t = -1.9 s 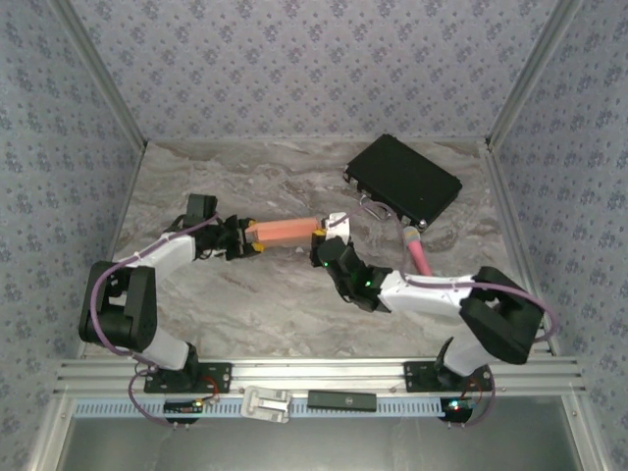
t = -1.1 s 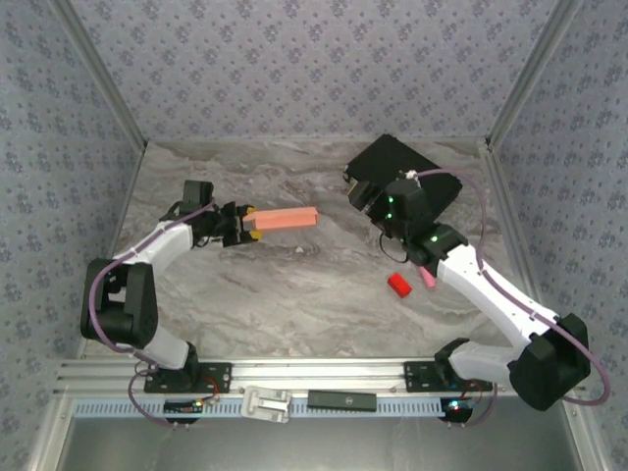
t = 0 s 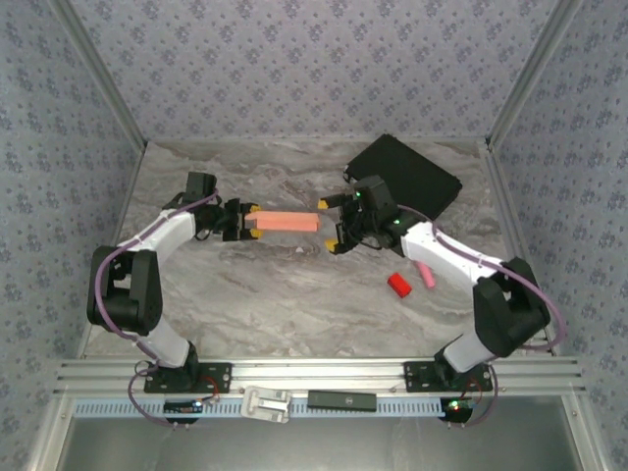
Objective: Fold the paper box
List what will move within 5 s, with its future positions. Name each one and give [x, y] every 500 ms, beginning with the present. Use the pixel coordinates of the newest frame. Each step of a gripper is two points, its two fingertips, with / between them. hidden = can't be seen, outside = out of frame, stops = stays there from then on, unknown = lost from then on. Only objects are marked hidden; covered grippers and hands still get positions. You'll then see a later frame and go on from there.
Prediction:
salmon paper box: [285, 222] [285, 222] [285, 222] [285, 221] [285, 222] [294, 220] [307, 218] [315, 218] stops
robot's left gripper: [261, 231]/[261, 217] [262, 232]/[262, 218] [263, 232]/[264, 218] [263, 231]/[264, 216] [263, 231]/[263, 217] [264, 232]/[264, 212] [238, 219]/[241, 196] [272, 212]/[289, 222] [272, 214]/[284, 229] [280, 213]/[288, 223] [282, 215]/[289, 223]
robot's right gripper: [320, 209]/[325, 241] [309, 211]/[311, 240] [305, 210]/[307, 236] [308, 214]/[311, 235] [307, 216]/[309, 234] [310, 215]/[312, 231] [322, 213]/[325, 229] [341, 212]/[344, 228] stops

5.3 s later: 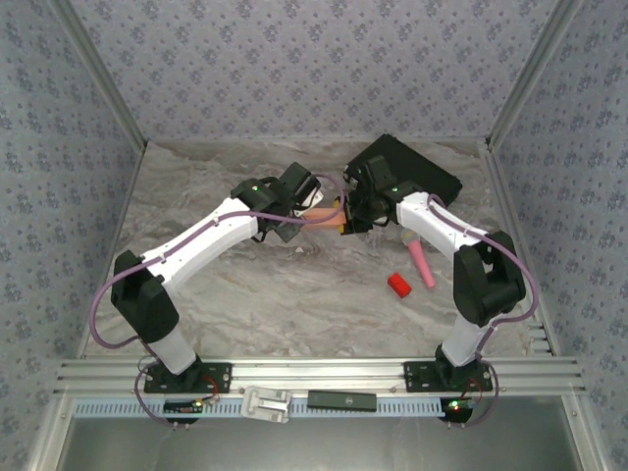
robot's left gripper: [285, 218]/[287, 221] [289, 213]/[292, 216] [270, 214]/[282, 222] [275, 211]/[282, 217] [279, 210]/[290, 219] [283, 214]/[286, 217] [286, 217]/[286, 217] [287, 216]/[288, 216] stops

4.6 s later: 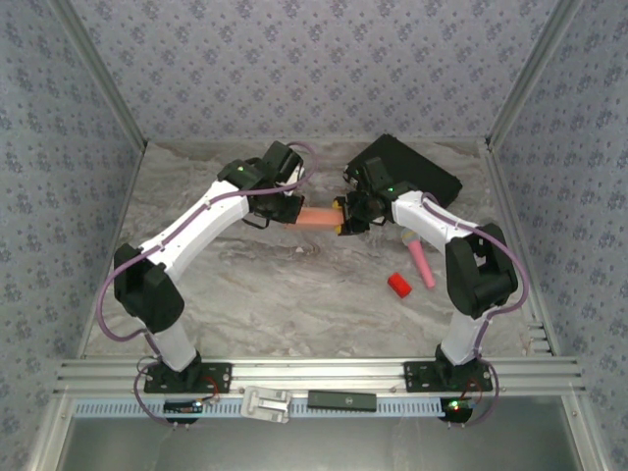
salmon paper box: [317, 218] [317, 218] [317, 219] [317, 220] [318, 222] [314, 224] [311, 225] [311, 225] [311, 227] [314, 231] [315, 231]
robot's left gripper: [290, 215]/[291, 216] [291, 215]/[291, 216] [292, 218]/[292, 218] [292, 220]/[292, 220] [291, 224]/[291, 224] [287, 231]/[295, 233] [278, 218]/[290, 218] [295, 215]/[297, 215] [300, 219]/[302, 219] stops
robot's right gripper: [334, 213]/[336, 229] [334, 213]/[336, 229] [335, 214]/[337, 230] [335, 214]/[337, 230] [335, 215]/[337, 229] [335, 218]/[336, 232] [330, 217]/[332, 231] [330, 217]/[332, 231] [330, 220]/[332, 234] [333, 225]/[335, 239] [333, 224]/[336, 243]

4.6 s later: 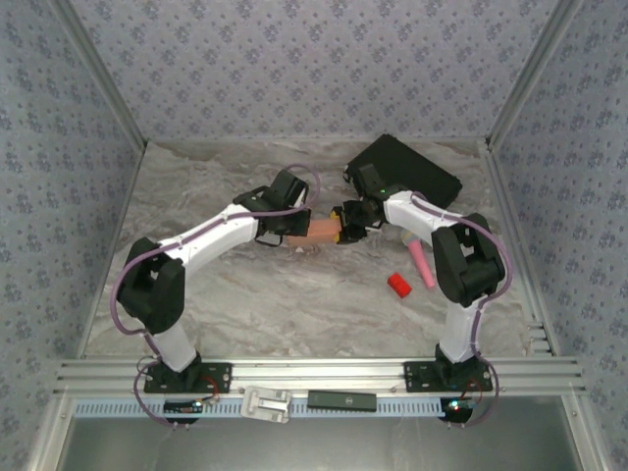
salmon paper box: [314, 232] [315, 231] [316, 230] [317, 230] [317, 230] [317, 230] [317, 231] [317, 231] [318, 239] [320, 250] [322, 261]
robot's left gripper: [300, 225]/[301, 226] [300, 222]/[302, 222] [302, 221]/[303, 221] [302, 221]/[303, 221] [302, 221]/[303, 221] [302, 221]/[304, 221] [293, 219]/[301, 220] [294, 229]/[298, 230] [294, 227]/[297, 227] [296, 257]/[300, 257] [230, 212]/[258, 202]
robot's right gripper: [332, 225]/[335, 239] [333, 223]/[336, 243] [336, 210]/[342, 234] [348, 199]/[352, 214] [327, 202]/[332, 213] [329, 205]/[333, 215] [328, 205]/[333, 215] [328, 206]/[333, 215] [329, 206]/[334, 216] [339, 243]/[345, 252] [371, 187]/[400, 207]

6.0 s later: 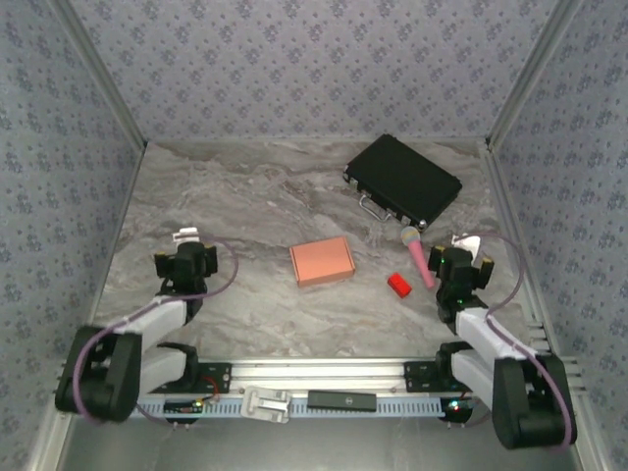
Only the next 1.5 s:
robot's left gripper: [167, 254]/[202, 249] [176, 227]/[211, 225] [169, 227]/[203, 222] [170, 229]/[204, 223]
robot's right gripper: [444, 250]/[480, 260] [429, 230]/[464, 236] [425, 220]/[460, 224] [427, 218]/[461, 222]

